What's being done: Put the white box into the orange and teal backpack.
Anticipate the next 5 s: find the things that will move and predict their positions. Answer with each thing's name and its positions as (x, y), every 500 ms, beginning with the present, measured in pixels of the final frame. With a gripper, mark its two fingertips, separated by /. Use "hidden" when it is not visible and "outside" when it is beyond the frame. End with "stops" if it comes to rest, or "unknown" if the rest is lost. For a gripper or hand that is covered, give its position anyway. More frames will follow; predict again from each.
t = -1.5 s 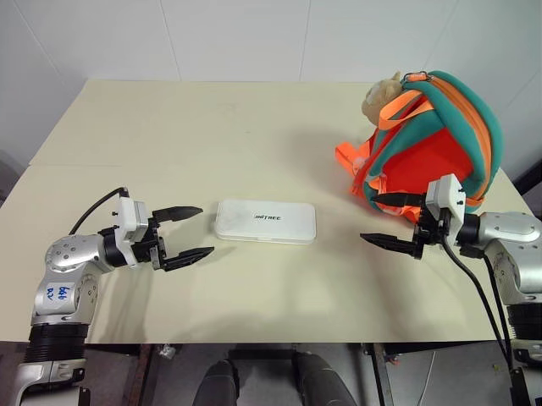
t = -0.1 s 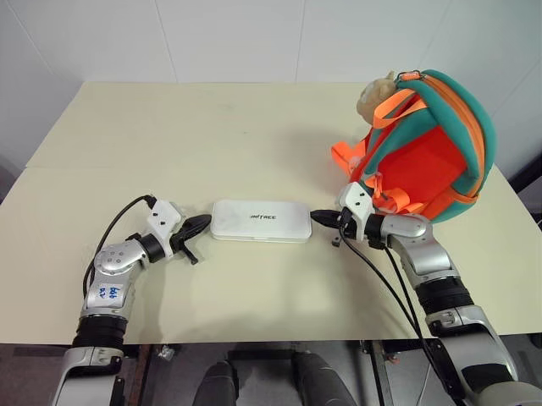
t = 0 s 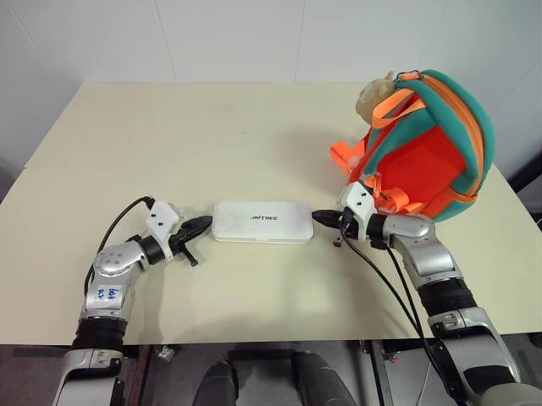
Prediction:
white box: (263, 222) (273, 232) (282, 243) (290, 252) (290, 252) (296, 254) (302, 255) (303, 255) (303, 253) (285, 246) (259, 238)
left gripper: (213, 217)/(213, 222) (211, 226)/(215, 235) (210, 235)/(217, 248) (202, 240)/(214, 261) (221, 247)/(233, 258) (242, 254)/(255, 261) (256, 252)/(268, 257) (265, 253)/(276, 257) (263, 253)/(274, 257) (248, 250)/(258, 253) (226, 248)/(235, 249)
right gripper: (312, 213)/(313, 217) (331, 216)/(329, 225) (351, 219)/(345, 233) (374, 216)/(362, 239) (358, 245)/(347, 268) (349, 248)/(339, 271) (351, 247)/(339, 272) (352, 247)/(337, 272) (355, 243)/(339, 269) (360, 205)/(343, 225) (368, 158)/(348, 169)

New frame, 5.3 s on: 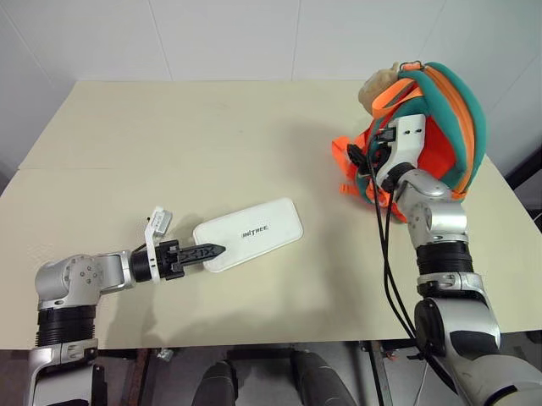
white box: (248, 234) (245, 231) (211, 220) (195, 187) (218, 146) (237, 140) (240, 145) (242, 162) (242, 179) (268, 177) (301, 175)
orange and teal backpack: (419, 140) (406, 138) (377, 170) (361, 191) (364, 193) (363, 193) (362, 196) (363, 198) (363, 199) (369, 199) (381, 199)
plush hamster zipper charm: (379, 92) (365, 90) (332, 146) (319, 188) (329, 201) (327, 200) (325, 203) (328, 208) (331, 212) (338, 206) (346, 199)
left gripper: (218, 248)/(226, 249) (216, 244)/(224, 245) (187, 240)/(194, 239) (170, 220)/(177, 219) (174, 194)/(186, 197) (182, 178)/(201, 186) (185, 175)/(205, 185) (189, 179)/(207, 195) (196, 178)/(209, 202) (222, 168)/(229, 194) (255, 160)/(257, 186)
right gripper: (371, 140)/(349, 146) (360, 135)/(338, 139) (364, 190)/(346, 207) (369, 223)/(356, 247) (373, 224)/(362, 244) (371, 224)/(360, 245) (370, 228)/(358, 250) stops

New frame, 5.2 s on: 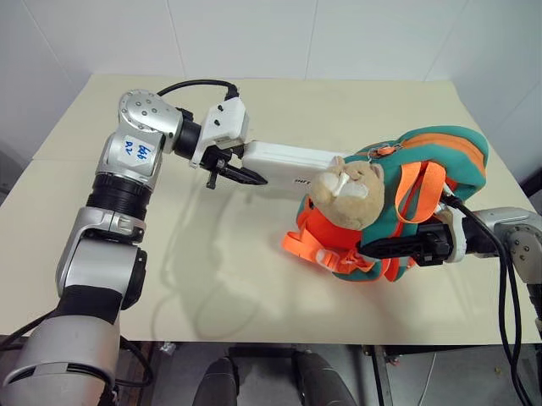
white box: (313, 174) (266, 158) (277, 164) (285, 164) (313, 168) (305, 164) (297, 161) (298, 169) (323, 185) (368, 193) (385, 196)
plush hamster zipper charm: (347, 195) (335, 199) (344, 208) (329, 193) (341, 189) (341, 197) (340, 204) (342, 213) (336, 202) (332, 192) (340, 193)
left gripper: (268, 156)/(268, 183) (218, 159)/(229, 184) (225, 168)/(237, 194) (236, 154)/(239, 179) (266, 151)/(263, 178) (255, 155)/(257, 181) (243, 160)/(251, 184) (245, 169)/(253, 193) (280, 171)/(277, 195) (330, 176)/(323, 201) (342, 176)/(334, 203)

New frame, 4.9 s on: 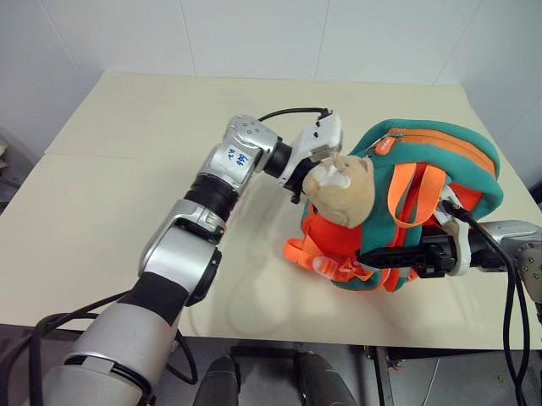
orange and teal backpack: (398, 200) (384, 204) (381, 204) (381, 205) (383, 207) (386, 207) (384, 205) (383, 205) (382, 205) (379, 205) (370, 209)
plush hamster zipper charm: (340, 189) (340, 206) (329, 203) (329, 206) (335, 206) (331, 203) (332, 203) (335, 206) (322, 193) (277, 178) (265, 210)
left gripper: (349, 178)/(341, 203) (315, 164)/(307, 204) (290, 161)/(288, 189) (312, 178)/(308, 182) (331, 185)/(328, 190) (326, 179)/(323, 188) (324, 175)/(321, 208) (326, 175)/(324, 229) (304, 176)/(307, 202) (262, 167)/(265, 183) (254, 204)/(256, 215)
right gripper: (369, 238)/(356, 259) (367, 240)/(353, 261) (362, 239)/(348, 260) (362, 240)/(348, 261) (363, 242)/(350, 261) (363, 242)/(350, 262) (363, 239)/(350, 259) (363, 238)/(351, 256) (363, 238)/(350, 256) (361, 239)/(346, 258) (358, 241)/(343, 260)

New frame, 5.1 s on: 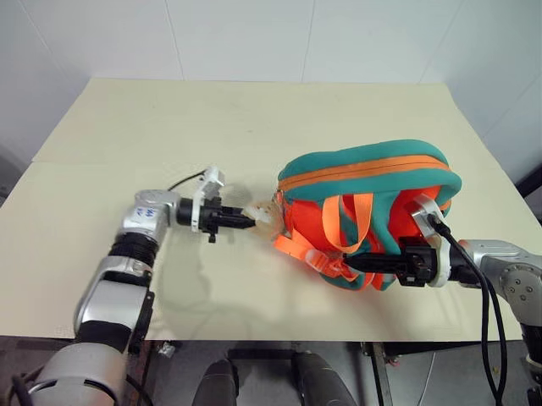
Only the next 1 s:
orange and teal backpack: (368, 211) (378, 204) (385, 197)
plush hamster zipper charm: (264, 219) (270, 210) (278, 181)
left gripper: (255, 214)/(256, 223) (261, 206)/(264, 217) (240, 197)/(248, 233)
right gripper: (357, 242)/(343, 261) (357, 233)/(343, 251) (389, 207)/(367, 239)

